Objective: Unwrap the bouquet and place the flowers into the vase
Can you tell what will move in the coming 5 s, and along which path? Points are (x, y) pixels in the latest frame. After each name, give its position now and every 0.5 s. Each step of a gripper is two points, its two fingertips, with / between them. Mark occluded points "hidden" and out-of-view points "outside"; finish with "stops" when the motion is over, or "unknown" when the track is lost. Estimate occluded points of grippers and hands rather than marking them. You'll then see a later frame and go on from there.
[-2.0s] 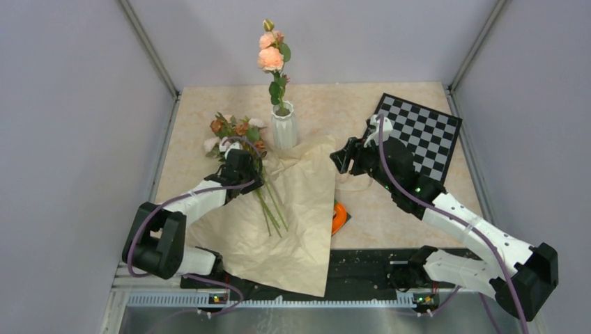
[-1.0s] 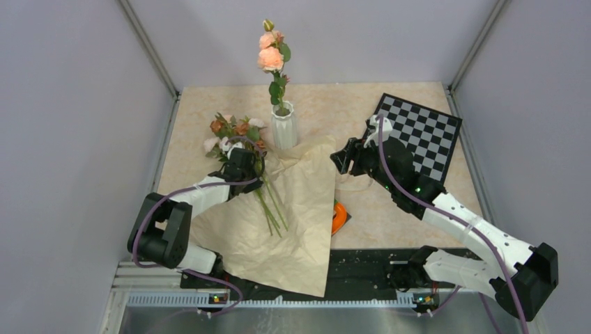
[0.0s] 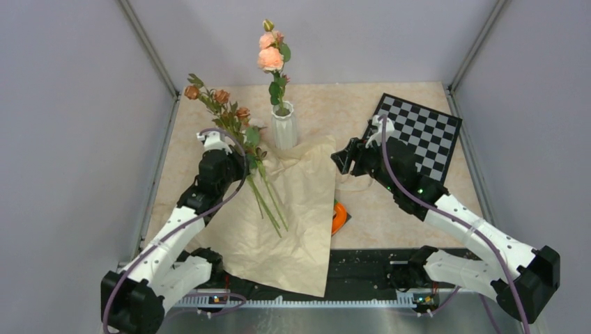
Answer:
brown rose stem: (231, 131) (230, 117) (250, 111) (271, 109) (278, 110) (279, 111) (279, 111) (279, 111) (290, 104) (305, 66) (295, 41)
robot's left gripper: (248, 160)/(249, 159) (250, 154)/(251, 154) (273, 154)/(274, 154) (290, 160)/(291, 160) (294, 162)/(295, 163) (296, 164)/(297, 165) (297, 164)/(297, 164) (297, 163)/(297, 164) (274, 156)/(292, 168) (225, 152)/(250, 152) (198, 159)/(226, 154)
robot's right gripper: (333, 154)/(347, 151) (320, 158)/(333, 152) (296, 161)/(300, 151) (287, 162)/(288, 151) (284, 160)/(285, 152) (284, 157)/(285, 151) (284, 156)/(284, 152) (284, 154)/(284, 153) (290, 148)/(290, 147) (302, 103)/(303, 102) (290, 66)/(291, 65)

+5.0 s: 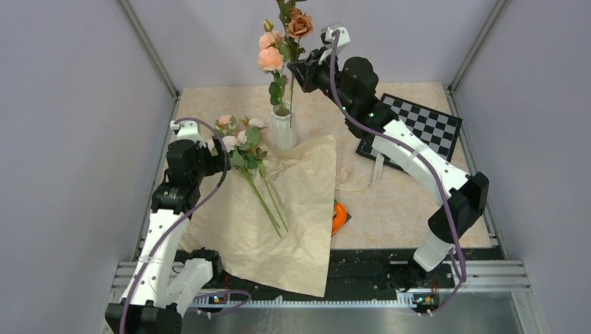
brown rose stem: (294, 39) (292, 32) (292, 32) (289, 39) (287, 46) (285, 53) (284, 58) (285, 62) (286, 67) stops
robot's left gripper: (198, 159)/(226, 154) (198, 159)/(226, 154) (199, 159)/(227, 154) (199, 159)/(227, 154) (199, 159)/(227, 154) (202, 149)/(230, 144) stops
robot's right gripper: (290, 63)/(290, 63) (288, 50)/(289, 49) (288, 50)/(288, 49) (288, 44)/(289, 44) (285, 57)/(285, 56) (285, 75)/(286, 75) (285, 82)/(286, 81) (284, 90)/(285, 90) (284, 98)/(285, 98) (282, 103)/(286, 101) (280, 103)/(293, 99)

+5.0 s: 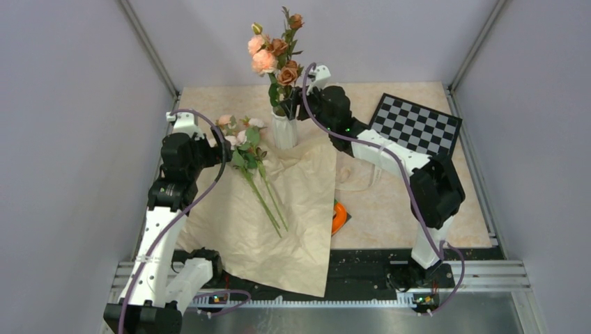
robot's left gripper: (200, 148)/(228, 143) (200, 148)/(228, 143) (200, 148)/(228, 143) (201, 149)/(229, 143) (207, 152)/(233, 146) (229, 181)/(249, 170) (253, 195)/(266, 187) (257, 196)/(262, 193) (258, 195)/(260, 194) (259, 194)/(259, 194) (257, 188)/(257, 188)
robot's right gripper: (280, 102)/(293, 98) (285, 92)/(292, 90) (288, 90)/(288, 90) (288, 91)/(288, 91) (290, 106)/(300, 102) (316, 123)/(330, 118) (337, 150)/(350, 146) stops

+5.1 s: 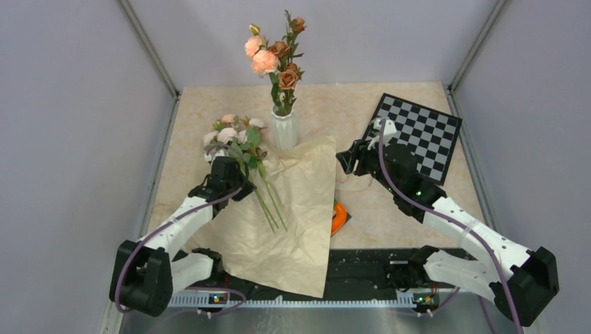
pale pink peony stem: (239, 163) (235, 155) (233, 153) (242, 163) (251, 175) (251, 175) (251, 175) (252, 174) (249, 171) (238, 160) (237, 134)
robot's left gripper: (254, 187)/(255, 187) (243, 178)/(244, 178) (237, 172)/(238, 172) (232, 167)/(232, 167) (234, 173)/(239, 170) (248, 205)/(258, 201) (253, 206)/(260, 204) (259, 201)/(261, 200) (257, 198)/(257, 198) (248, 187)/(249, 187) (257, 168)/(257, 167)
robot's right gripper: (338, 153)/(351, 150) (338, 153)/(351, 151) (334, 154)/(346, 152) (325, 164)/(334, 162) (310, 170)/(318, 168) (311, 172)/(319, 171) (312, 173)/(321, 172) (314, 174)/(323, 173) (316, 173)/(325, 172) (320, 170)/(329, 169) (308, 170)/(319, 166)

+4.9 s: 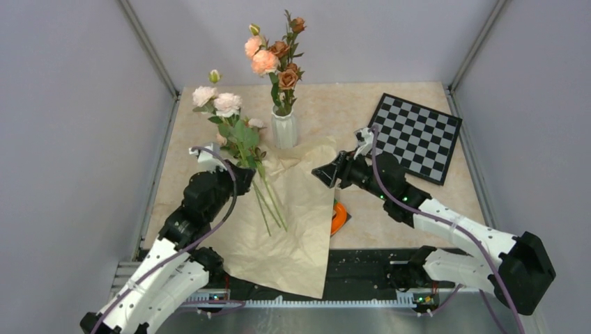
pale pink peony stem: (233, 136) (269, 125) (286, 125) (290, 127) (290, 127) (303, 108) (313, 73) (303, 42) (299, 34) (297, 40) (295, 49)
robot's left gripper: (253, 170)/(254, 170) (284, 169)/(284, 169) (296, 175)/(296, 175) (299, 178)/(299, 179) (298, 177)/(299, 178) (285, 165)/(300, 176) (222, 152)/(246, 147) (183, 163)/(210, 152) stops
robot's right gripper: (313, 170)/(323, 167) (289, 164)/(293, 156) (286, 164)/(287, 155) (284, 158)/(285, 152) (284, 155)/(284, 154) (293, 150)/(293, 150) (308, 95)/(308, 95) (294, 56)/(295, 56) (296, 31)/(296, 30) (294, 35)/(295, 35) (291, 53)/(291, 53)

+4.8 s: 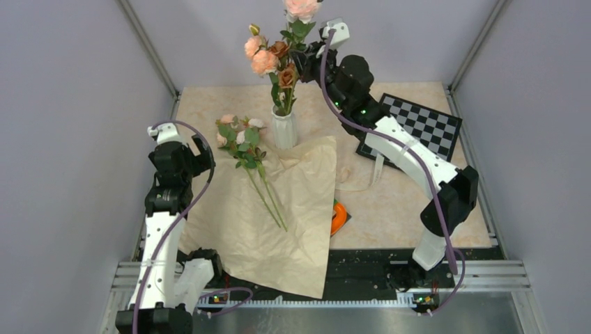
pale pink peony stem: (295, 44) (294, 56) (294, 64) (295, 70) (297, 85) stops
robot's left gripper: (179, 165)/(206, 153) (178, 165)/(206, 153) (178, 165)/(206, 153) (179, 165)/(206, 153) (180, 165)/(207, 154) (182, 164)/(209, 154) (182, 165)/(209, 155) (195, 171)/(220, 159) (230, 193)/(251, 182) (244, 187)/(258, 180) (248, 184)/(256, 181)
robot's right gripper: (291, 50)/(292, 49) (289, 73)/(289, 73) (288, 83)/(289, 83) (286, 89)/(288, 88) (279, 99)/(290, 94) (274, 104)/(293, 93) (279, 99)/(299, 87) (298, 108)/(319, 98) (319, 140)/(338, 133) (333, 153)/(350, 147) (333, 156)/(350, 152)

